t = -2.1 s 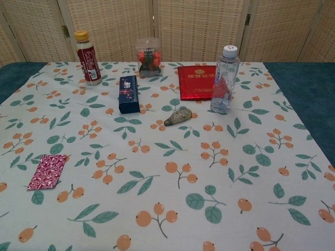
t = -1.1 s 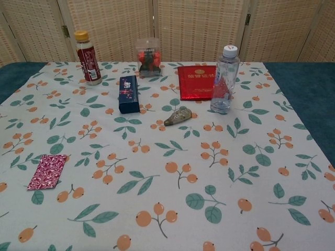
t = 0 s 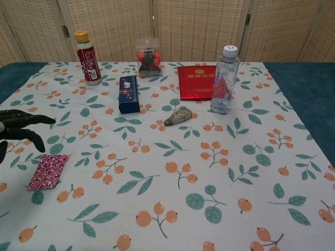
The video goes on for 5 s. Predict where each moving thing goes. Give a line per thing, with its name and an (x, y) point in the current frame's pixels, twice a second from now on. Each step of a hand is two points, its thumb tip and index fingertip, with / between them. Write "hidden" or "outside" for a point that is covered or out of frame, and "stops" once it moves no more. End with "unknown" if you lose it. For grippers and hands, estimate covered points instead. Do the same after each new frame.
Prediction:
pink patterned playing card: (48, 172) (48, 172) (48, 172) (38, 171) (15, 170) stops
pink patterned playing card: hidden hidden hidden hidden (38, 171) (38, 171) (38, 171) (43, 166) (44, 165) (45, 164) (50, 157)
left robot hand: (5, 142)/(43, 151) (22, 159)/(57, 162) (23, 166)/(56, 168) (15, 169)/(43, 170) (0, 168)/(19, 168) (0, 168)/(14, 165) (5, 175)/(38, 177) (12, 157)/(41, 158) (10, 155)/(41, 155) (4, 174)/(39, 174) (9, 171)/(43, 171)

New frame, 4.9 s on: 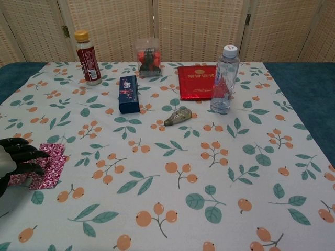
pink patterned playing card: (49, 159) (51, 150) (51, 150) (50, 151) (52, 147) (52, 145) (52, 144) (53, 143) (53, 143) (53, 143) (53, 139)
left robot hand: (7, 174)/(42, 174) (14, 161)/(46, 161) (15, 153)/(46, 152) (5, 166)/(40, 165) (11, 161)/(42, 160) (17, 153)/(47, 152) (25, 147)/(51, 147) (30, 139)/(54, 138) (26, 152)/(53, 153) (29, 143)/(54, 143) (31, 138)/(54, 140)

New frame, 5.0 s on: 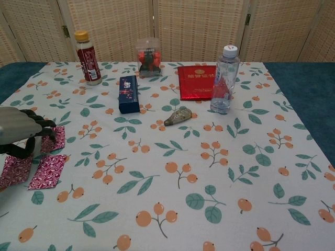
pink patterned playing card: (48, 172) (48, 172) (48, 172) (48, 172) (48, 172) (48, 172) (47, 172) (44, 174) (44, 174) (43, 175) (31, 171)
left robot hand: (31, 138)/(54, 140) (24, 129)/(50, 129) (12, 166)/(49, 133) (22, 191)/(63, 148) (30, 193)/(67, 152) (31, 192)/(65, 153) (28, 193)/(61, 154) (27, 196)/(62, 155) (32, 194)/(65, 155) (31, 192)/(63, 157) (18, 187)/(47, 154)

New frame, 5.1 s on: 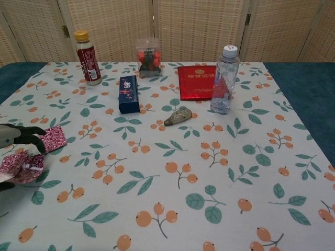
pink patterned playing card: (27, 169) (15, 173) (5, 166) (5, 167) (5, 169) stops
left robot hand: (14, 185)/(43, 152) (1, 190)/(32, 154) (0, 180)/(19, 147) (0, 183)/(20, 149) (0, 185)/(21, 150) (0, 183)/(26, 142) (25, 165)/(50, 125) (52, 151)/(69, 117) (55, 149)/(68, 116) (47, 153)/(60, 121) (40, 156)/(54, 125)

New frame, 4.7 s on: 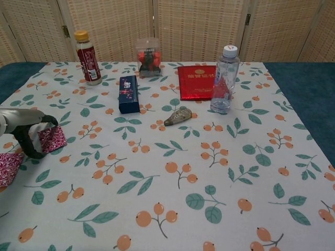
pink patterned playing card: (52, 139) (52, 140) (53, 142) (54, 144) (55, 143) (55, 143) (51, 139) (27, 143) (9, 154) (5, 166) (4, 169)
left robot hand: (43, 156)/(57, 125) (38, 157)/(52, 126) (42, 161)/(58, 129) (45, 160)/(62, 127) (48, 159)/(65, 126) (49, 159)/(63, 128) (42, 154)/(57, 124) (17, 158)/(36, 128) (0, 169)/(19, 138) (0, 183)/(15, 150) (0, 185)/(16, 147)

